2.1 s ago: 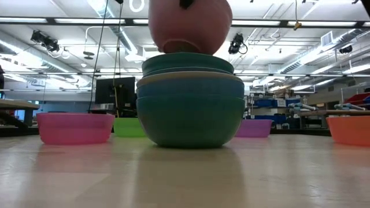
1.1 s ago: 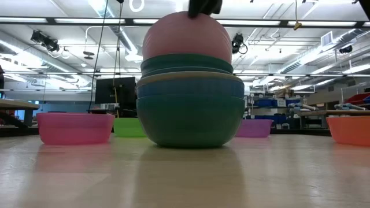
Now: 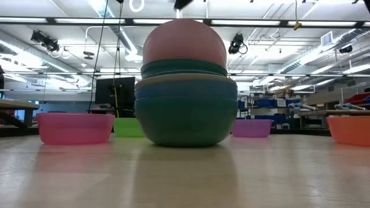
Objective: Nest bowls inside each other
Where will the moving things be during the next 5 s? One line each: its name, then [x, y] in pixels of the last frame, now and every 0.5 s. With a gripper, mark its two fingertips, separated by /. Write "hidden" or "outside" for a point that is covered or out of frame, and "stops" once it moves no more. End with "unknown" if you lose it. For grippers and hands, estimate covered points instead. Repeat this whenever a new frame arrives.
large pale pink bowl: [184, 57] [184, 63] [184, 69] [184, 72] stops
small purple bowl: [251, 128] [251, 128] [251, 128] [251, 128] [251, 128] [251, 128] [256, 118] [200, 24] hidden hidden hidden
robot's right gripper: [172, 2]/[177, 10] [166, 30]/[170, 36] [218, 24]/[222, 25] [242, 93]/[248, 91] [240, 117]/[246, 115] [240, 132]/[245, 130] [244, 121]/[244, 121] [192, 5]/[192, 5] [177, 20]/[177, 22] [184, 16]/[187, 30] [271, 48]/[276, 53]

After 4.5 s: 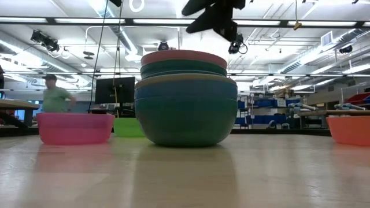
small orange bowl: [357, 131] [357, 131] [357, 131] [357, 131] [311, 87] [227, 49] hidden hidden hidden hidden hidden
robot's left gripper: [120, 5]/[120, 3] [119, 6]/[119, 4] [119, 6]/[119, 4] [119, 6]/[119, 4] [119, 6]/[119, 4] [121, 5]/[121, 3] [119, 6]/[119, 4] [96, 30]/[94, 27] [104, 33]/[103, 30] [71, 53]/[66, 48] [54, 106]/[43, 106]
robot's right gripper: [184, 16]/[187, 30] [271, 48]/[276, 53] [350, 76]/[356, 78] [357, 128]/[365, 128] [340, 107]/[340, 107] [203, 8]/[203, 8] [191, 28]/[193, 35] outside/[214, 2] [200, 52]/[203, 53] outside outside

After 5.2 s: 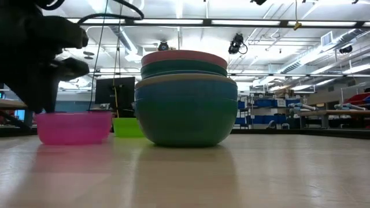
small hot pink bowl: [73, 128] [60, 128] [46, 129] [65, 107] [98, 71] [173, 22] [179, 46] [184, 54] [184, 54] hidden hidden
robot's left gripper: [51, 113]/[40, 114] [33, 116]/[16, 115] [41, 92]/[18, 85] [21, 120]/outside [79, 72]/[79, 72] [165, 16]/[165, 16] [177, 26]/[172, 22] [145, 31]/[137, 26] [179, 39]/[173, 30] [178, 12]/outside [122, 60]/[116, 59]
robot's right gripper: [255, 1]/[258, 4] [255, 2]/[259, 5] [254, 5]/[258, 8] [255, 6]/[258, 9] [254, 7]/[258, 9] [253, 10]/[256, 11] [253, 10]/[257, 12] [253, 10]/[257, 12] [259, 31]/[263, 32] [261, 34]/[264, 34] [261, 34]/[264, 34]

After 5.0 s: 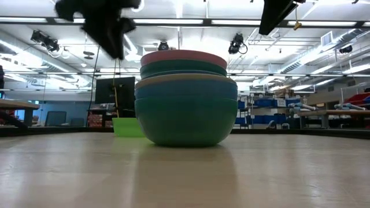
small lime green bowl: [134, 128] [134, 128] [134, 128] [145, 94] [167, 34] [180, 32] [183, 54] [183, 61] stops
robot's left gripper: [122, 60]/[116, 59] [119, 100]/[111, 101] [124, 114]/[117, 116] [122, 125]/[122, 125] outside [170, 51]/[170, 51] [168, 57]/[162, 55] [136, 8]/[129, 4] outside outside outside
robot's right gripper: [261, 34]/[264, 34] [260, 36]/[263, 36] [259, 36]/[262, 36] [259, 36]/[262, 36] [263, 37]/[267, 37] [270, 36]/[274, 35] [270, 36]/[274, 35] [260, 28]/[264, 27] outside outside outside

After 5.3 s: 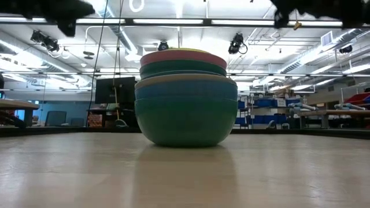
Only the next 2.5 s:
robot's left gripper: [95, 10]/[93, 6] [100, 56]/[98, 53] [101, 60]/[100, 59] stops
robot's right gripper: outside [277, 40]/[272, 46] [282, 48]/[276, 54] stops

